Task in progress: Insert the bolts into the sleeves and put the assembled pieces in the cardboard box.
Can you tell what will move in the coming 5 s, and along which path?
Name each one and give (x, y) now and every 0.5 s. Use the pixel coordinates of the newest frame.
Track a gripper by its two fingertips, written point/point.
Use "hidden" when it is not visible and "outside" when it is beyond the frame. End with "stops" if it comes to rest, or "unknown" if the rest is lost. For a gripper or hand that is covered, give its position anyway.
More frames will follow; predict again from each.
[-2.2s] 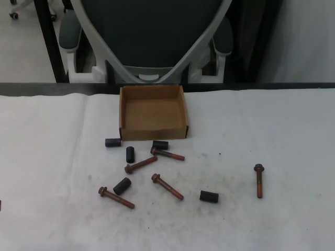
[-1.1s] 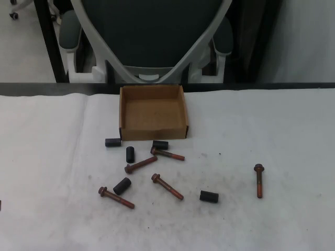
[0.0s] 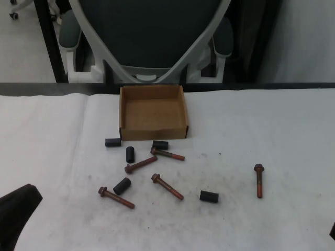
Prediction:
left gripper: (31, 185)/(40, 195) (48, 196)/(55, 207) (73, 182)/(78, 193) (102, 150)/(105, 161) (115, 152)/(118, 161) (111, 166)/(116, 174) (111, 181)/(119, 189) (110, 184)/(121, 192) (114, 183)/(125, 191) stops
right gripper: (334, 224)/(331, 235) (321, 231)/(315, 246) outside outside (255, 225)/(255, 234) (247, 183)/(249, 195) (257, 151)/(264, 175) (254, 151)/(254, 177) (255, 164)/(266, 177) (254, 169)/(270, 175) (251, 172)/(269, 173)

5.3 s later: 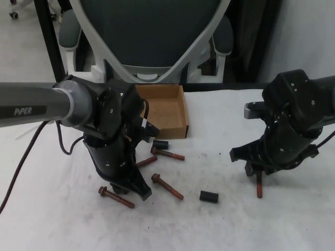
rusty bolt: (259, 180) (260, 181) (260, 181) (260, 182) (260, 184) (255, 182) (255, 184) (241, 179) (226, 174) (192, 169) (175, 168)
black sleeve: (122, 186) (122, 186) (122, 186) hidden hidden hidden (131, 172) (145, 185) (159, 198) (166, 210) (170, 209)
left gripper: (115, 186)/(126, 192) (115, 186)/(126, 192) (115, 186)/(126, 192) (122, 163)/(132, 170) (129, 141)/(139, 148) (129, 149)/(140, 156) (130, 166)/(141, 175) (144, 177)/(156, 188) (159, 187)/(171, 201) (167, 200)/(178, 215) (171, 199)/(181, 215)
right gripper: (249, 174)/(269, 172) (252, 174)/(267, 172) (254, 174)/(265, 172) (254, 180)/(266, 178) (254, 186)/(267, 184) (251, 180)/(261, 178) (250, 181)/(262, 183) (238, 172)/(241, 180) (225, 162)/(219, 178) (192, 157)/(186, 171) (176, 156)/(169, 171)

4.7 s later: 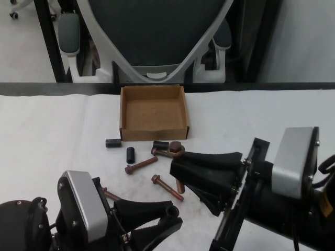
rusty bolt: (178, 166) (173, 169) (167, 177) (165, 177) (163, 180) (164, 180) (165, 179) (166, 177) (168, 174) (165, 176) (161, 180)
black sleeve: (169, 215) (170, 205) (169, 204) (162, 195) (159, 194) (163, 202) (167, 209) (169, 211) (168, 209) (167, 207) (165, 205)
left gripper: (171, 204)/(181, 221) (171, 196)/(182, 211) (169, 194)/(180, 209) (161, 186)/(173, 201) (159, 185)/(170, 200) (163, 192)/(174, 208) (168, 199)/(178, 216) (169, 201)/(179, 218) (169, 199)/(179, 216) (167, 197)/(178, 214) (165, 197)/(177, 212)
right gripper: (179, 154)/(172, 169) (174, 157)/(167, 173) (168, 163)/(160, 180) (165, 163)/(158, 180) (163, 166)/(156, 184) (164, 167)/(157, 184) (164, 167)/(157, 184) (165, 165)/(158, 182) (167, 162)/(160, 178) (165, 164)/(157, 181) (161, 168)/(154, 185)

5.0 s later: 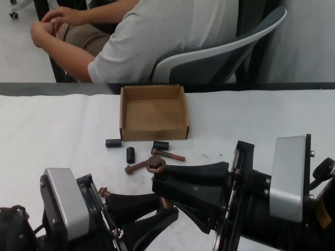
rusty bolt: (161, 180) (164, 185) (167, 190) (168, 190) (169, 180) (169, 176) (168, 177) (167, 178) (166, 174) (165, 169) (166, 170)
black sleeve: (165, 205) (163, 198) (160, 191) (158, 196) (158, 205) (160, 205) (164, 205) (167, 204) (167, 199) (167, 193) (167, 195)
left gripper: (165, 197)/(177, 212) (162, 189)/(174, 204) (158, 182)/(171, 197) (158, 186)/(170, 201) (159, 193)/(171, 209) (161, 192)/(173, 209) (163, 192)/(176, 209) (165, 192)/(180, 210) (164, 188)/(180, 206) (164, 183)/(181, 202) (165, 185)/(183, 205)
right gripper: (161, 168)/(154, 185) (164, 173)/(157, 190) (167, 178)/(160, 194) (168, 178)/(161, 195) (169, 168)/(161, 186) (170, 164)/(161, 182) (169, 165)/(160, 183) (168, 165)/(160, 184) (168, 161)/(159, 180) (167, 157)/(158, 176) (169, 158)/(160, 178)

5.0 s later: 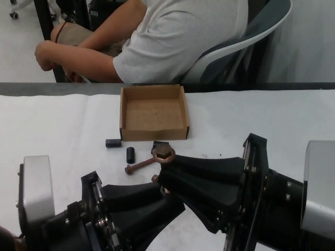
rusty bolt: (166, 170) (170, 181) (164, 169) (159, 138) (148, 110) (148, 95) (146, 94) (141, 96) (139, 97) (139, 109) (143, 112)
black sleeve: (167, 195) (168, 192) (164, 165) (160, 132) (150, 104) (148, 92) (146, 93) (140, 96) (139, 97) (139, 108) (143, 111)
left gripper: (165, 185)/(183, 205) (166, 178)/(180, 201) (161, 151)/(173, 169) (157, 123)/(168, 131) (145, 98)/(157, 104) (142, 90)/(154, 94) (139, 90)/(152, 94) (134, 94)/(147, 96) (132, 95)/(145, 97) (132, 105)/(145, 107) (134, 104)/(150, 106)
right gripper: (169, 158)/(160, 178) (178, 180)/(168, 202) (188, 213)/(179, 233) (212, 237)/(209, 250) (237, 226)/(238, 248) (244, 208)/(243, 227) (229, 192)/(225, 211) (213, 185)/(211, 204) (208, 188)/(205, 204) (206, 192)/(205, 204) (212, 193)/(209, 205)

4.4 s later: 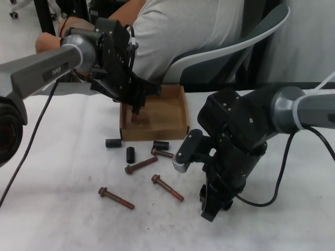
rusty bolt: (138, 108) (142, 111) (147, 114) (151, 117) stops
black sleeve: (138, 108) (142, 111) (147, 114) (151, 117) stops
black sleeve: (209, 198) (213, 198) (217, 199) (221, 199) (217, 222) (213, 246) (208, 236) (207, 235) (207, 235) (213, 247) (206, 245)
rusty bolt: (116, 199) (116, 199) (116, 199) (116, 199) (116, 199) (116, 199) (116, 199) (118, 197) (118, 197) (117, 194) (130, 163)
left gripper: (131, 105)/(144, 107) (133, 104)/(149, 106) (136, 104)/(154, 105) (138, 104)/(159, 104) (121, 146)/(144, 140) (104, 188)/(129, 176) (103, 192)/(122, 175) (105, 204)/(122, 191) (110, 204)/(127, 189) (112, 199)/(124, 190) (124, 160)/(136, 164)
right gripper: (205, 192)/(204, 204) (211, 193)/(208, 205) (217, 193)/(212, 206) (222, 194)/(216, 207) (219, 218)/(213, 229) (216, 241)/(209, 250) (212, 232)/(203, 248) (210, 230)/(202, 247) (210, 230)/(202, 247) (217, 242)/(209, 250) (208, 239)/(202, 250)

